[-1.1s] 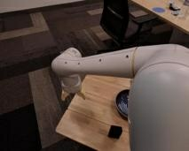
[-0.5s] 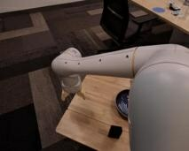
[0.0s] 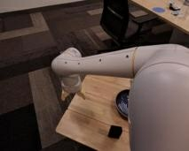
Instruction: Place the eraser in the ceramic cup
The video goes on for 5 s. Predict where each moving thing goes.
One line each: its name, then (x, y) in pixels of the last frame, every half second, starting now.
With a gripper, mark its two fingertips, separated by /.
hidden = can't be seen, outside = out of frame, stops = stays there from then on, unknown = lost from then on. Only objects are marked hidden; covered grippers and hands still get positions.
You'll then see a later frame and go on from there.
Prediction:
black eraser: (115, 132) (115, 132) (115, 132) (115, 132) (115, 132) (115, 132) (115, 132) (115, 132) (115, 132) (115, 132) (120, 122)
robot's right gripper: (66, 98)/(84, 96) (66, 98)/(84, 96) (66, 98)/(84, 96) (66, 98)/(84, 96) (70, 100)/(89, 98) (82, 105)/(101, 105) (97, 115)/(118, 117) (105, 124)/(127, 128) (109, 127)/(131, 130) (113, 128)/(120, 129) (122, 114)/(124, 114)

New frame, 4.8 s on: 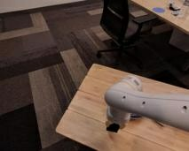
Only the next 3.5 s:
black eraser: (113, 127) (129, 114) (141, 109) (169, 106) (180, 105) hidden hidden hidden
robot's right gripper: (115, 121)/(117, 122) (134, 107)/(136, 107) (138, 105)/(140, 105) (175, 102)/(178, 102) (186, 100)/(187, 101) outside outside outside

